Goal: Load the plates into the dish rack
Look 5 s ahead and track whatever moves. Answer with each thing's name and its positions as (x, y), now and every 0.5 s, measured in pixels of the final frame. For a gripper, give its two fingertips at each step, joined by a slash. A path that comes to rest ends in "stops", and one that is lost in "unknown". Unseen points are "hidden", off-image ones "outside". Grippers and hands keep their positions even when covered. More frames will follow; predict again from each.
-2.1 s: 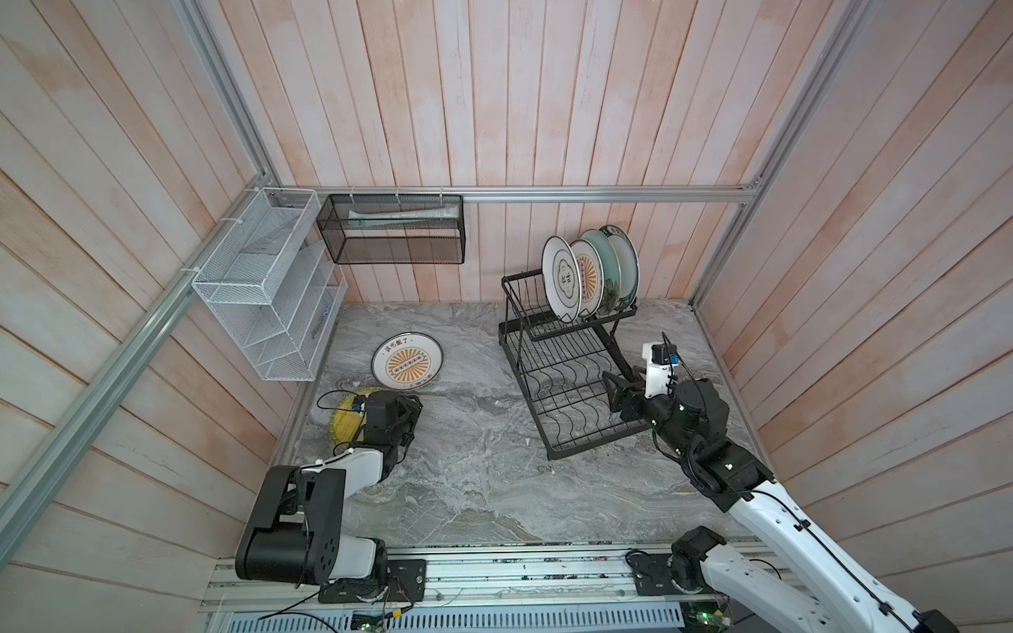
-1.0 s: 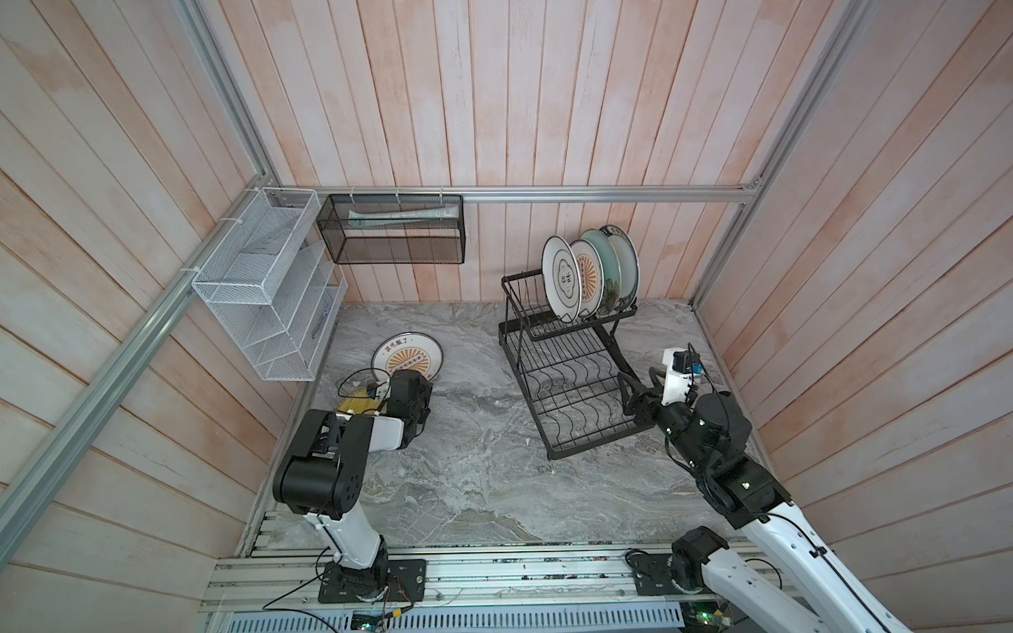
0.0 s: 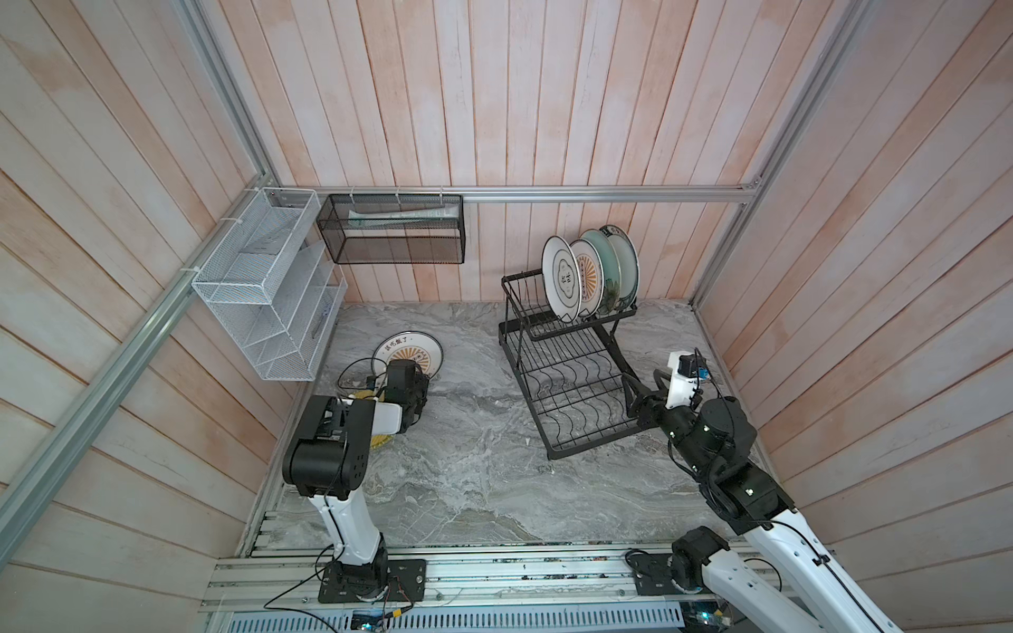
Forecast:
white plate with orange sunburst: (408, 359) (411, 358) (418, 355) (430, 354) (436, 358) (441, 355) (452, 353) (466, 369) (481, 385) (497, 394) (508, 397)
robot's left gripper: (420, 387)/(422, 375) (422, 386)/(423, 379) (422, 385)/(423, 380) (422, 380)/(422, 378) (423, 385)/(424, 384) (426, 379)/(426, 379) (432, 379)/(433, 378) (442, 389)/(443, 389) (451, 402)/(452, 402) (464, 409)/(464, 408) (473, 411)/(473, 410)
robot's right gripper: (624, 375)/(653, 372) (625, 376)/(654, 373) (625, 376)/(654, 373) (624, 377)/(654, 374) (624, 379)/(653, 376) (623, 378)/(652, 375) (614, 378)/(641, 375) (611, 376)/(638, 374) (601, 374)/(626, 372) (586, 379)/(606, 378) (573, 387)/(589, 389)

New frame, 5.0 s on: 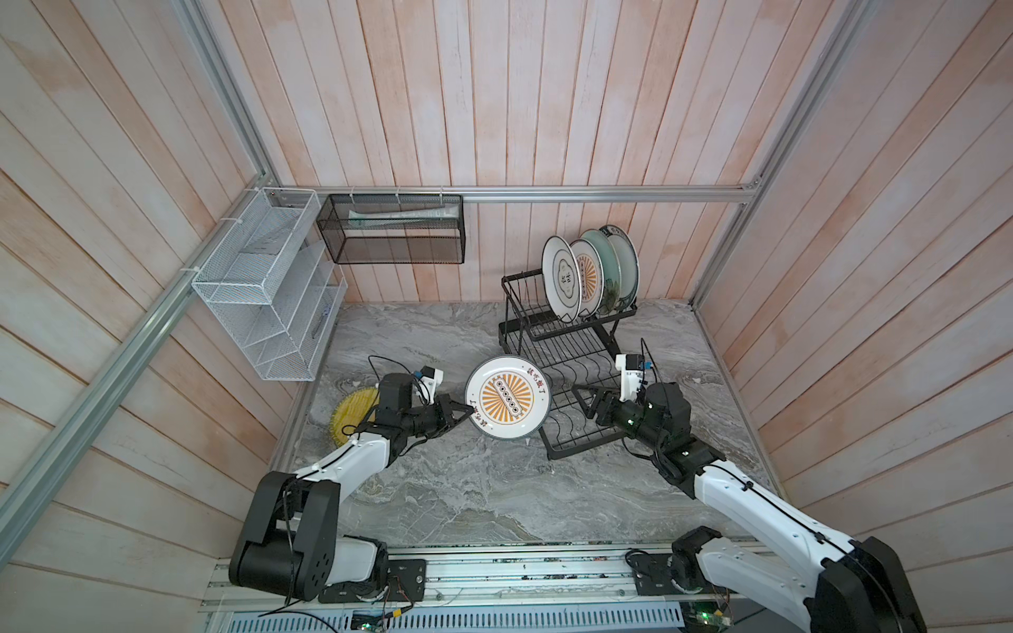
white plate with orange sunburst: (508, 397) (515, 398) (519, 398) (522, 397) (522, 397) (522, 397) (521, 397) (520, 397) (523, 397) (528, 397) (535, 390)
robot's left gripper: (473, 411)/(473, 410) (480, 411)/(480, 410) (483, 410)/(483, 410) (485, 410)/(486, 409) (486, 410)/(486, 410) (486, 410)/(486, 410) (486, 410)/(486, 409) (486, 410)/(487, 409) (483, 411)/(490, 407) stops
robot's right gripper: (573, 387)/(589, 389) (557, 396)/(570, 397) (550, 396)/(560, 397) (546, 396)/(554, 397) (547, 396)/(552, 397) (548, 395)/(550, 395) (548, 393)/(550, 393) (548, 392)/(550, 392) (548, 395)/(549, 395) (554, 394)/(556, 394) (567, 393)/(569, 393)

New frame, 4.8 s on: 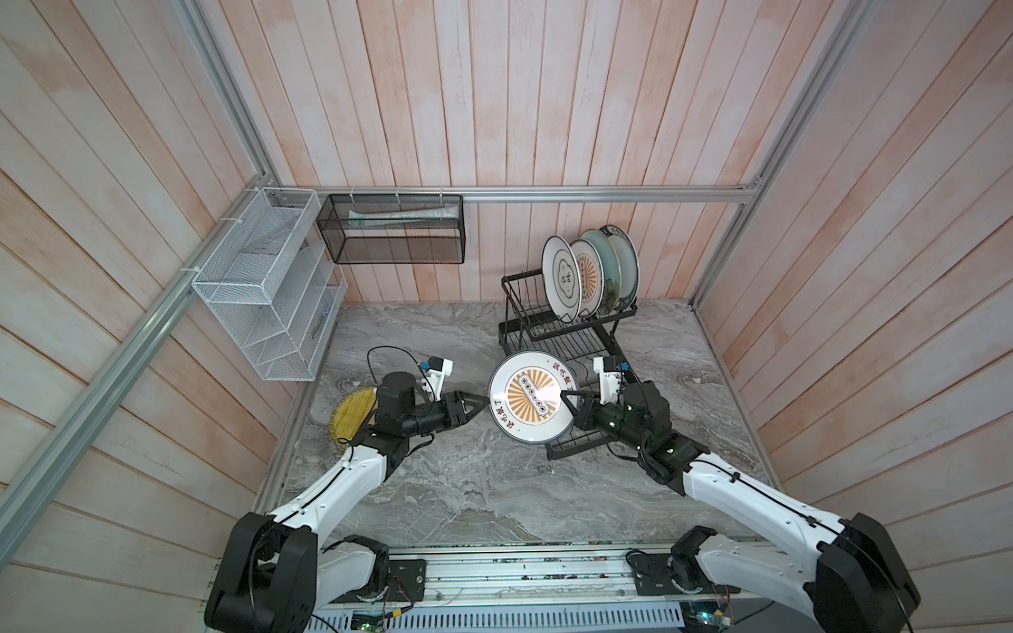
white plate with orange sunburst: (532, 397) (540, 378) (548, 359) (559, 329) (567, 289) (559, 271) (549, 266) (543, 271) (538, 275) stops
robot's right gripper: (562, 393)/(563, 393) (573, 391)/(575, 391) (577, 369)/(579, 368) (591, 329)/(593, 328) (598, 290)/(601, 290) (584, 272)/(587, 271) (570, 264)/(573, 264) (559, 266)/(562, 265) (558, 270)/(560, 270) stops

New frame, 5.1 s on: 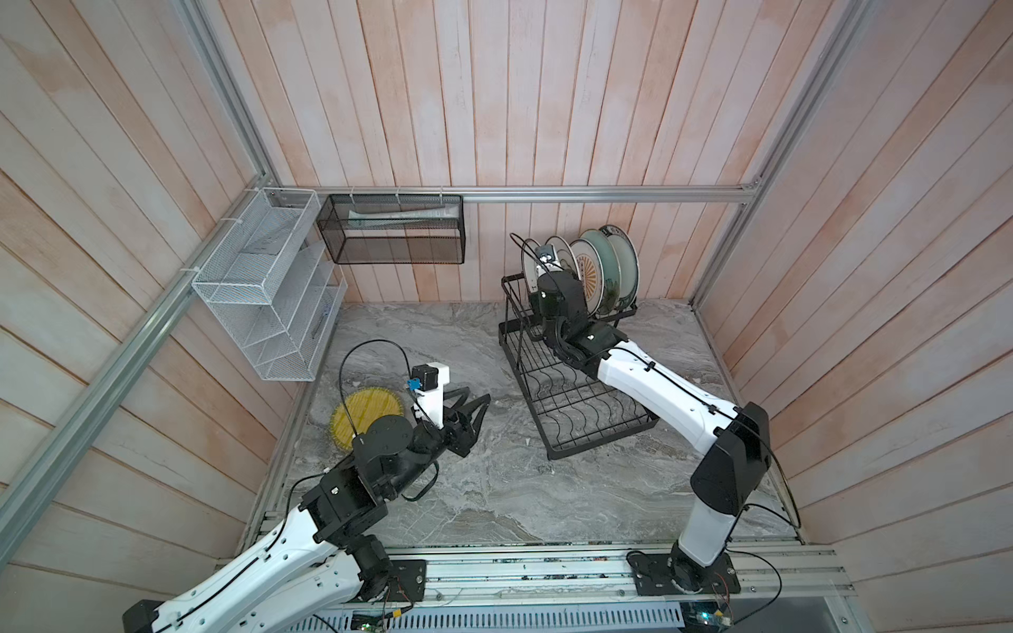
robot's left gripper: (470, 390)/(489, 398) (470, 392)/(489, 399) (469, 392)/(488, 399) (470, 391)/(489, 399) (470, 391)/(490, 399) (470, 391)/(490, 398) (465, 390)/(488, 396) (442, 389)/(464, 388) (430, 411)/(451, 406) (423, 418)/(443, 410) (420, 423)/(440, 415)
robot's right gripper: (554, 277)/(557, 276) (554, 280)/(556, 279) (552, 283)/(559, 281) (550, 285)/(567, 282) (552, 282)/(576, 278) (565, 281)/(594, 276) (582, 289)/(612, 284) (576, 327)/(601, 324) (569, 350)/(590, 348) (539, 381)/(556, 379) (492, 417)/(507, 413)

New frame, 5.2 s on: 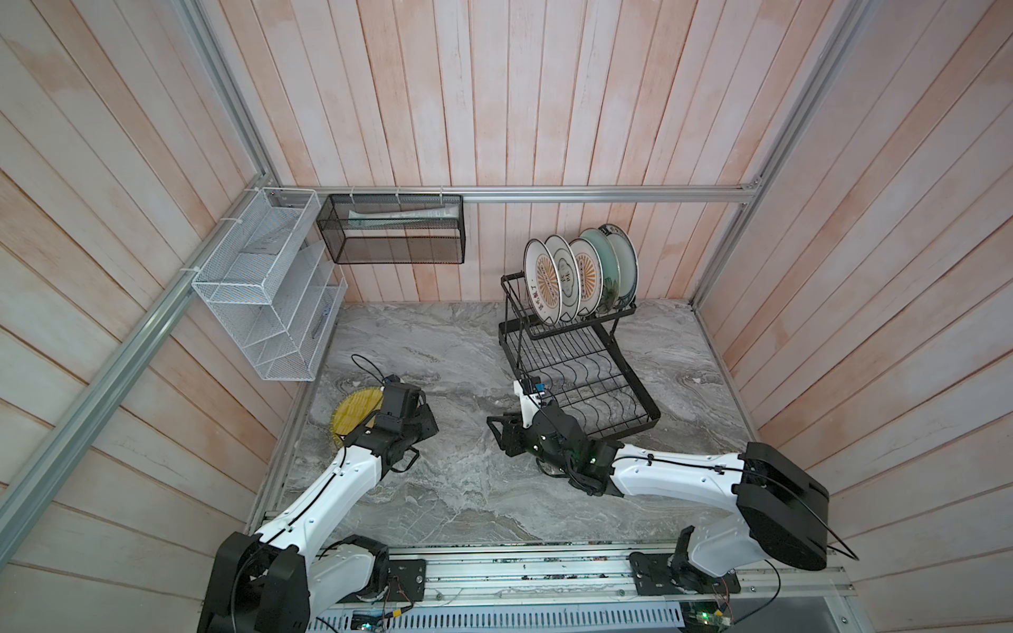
robot's left gripper: (412, 425)/(432, 416) (395, 433)/(415, 425) (391, 428)/(410, 420) (391, 408)/(407, 404) (390, 409)/(403, 407) (394, 410)/(402, 409) (399, 408)/(403, 408) (396, 411)/(405, 410) (396, 410)/(401, 410) (419, 412)/(421, 412) (430, 414)/(435, 414)
robot's right gripper: (488, 419)/(503, 415) (491, 418)/(506, 415) (491, 419)/(507, 415) (499, 412)/(516, 408) (504, 407)/(520, 404) (505, 406)/(522, 403) (507, 404)/(524, 401) (510, 406)/(527, 403) stops

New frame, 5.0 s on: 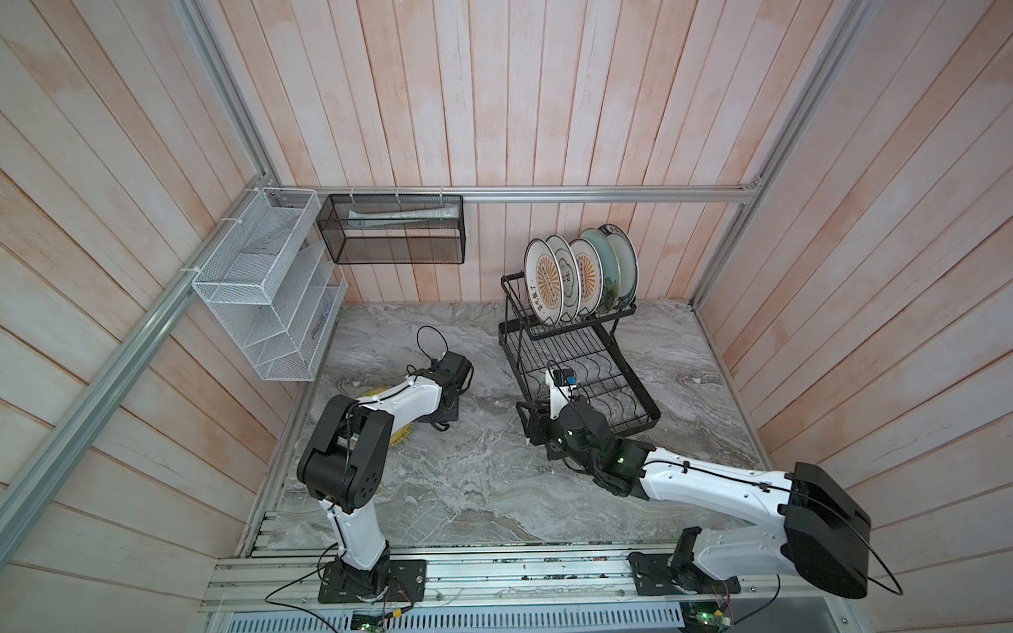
yellow woven plate: (383, 418) (381, 419) (381, 419) (387, 419) (415, 416) (443, 413) (468, 421) stops
robot's left gripper: (429, 413)/(436, 413) (386, 409)/(399, 406) (384, 413)/(397, 407) (398, 412)/(410, 407) (430, 409)/(441, 406) (455, 415)/(466, 414) (478, 425)/(489, 425) (440, 393)/(455, 391) (414, 416)/(428, 410) (426, 424)/(438, 418) (435, 426)/(445, 421)

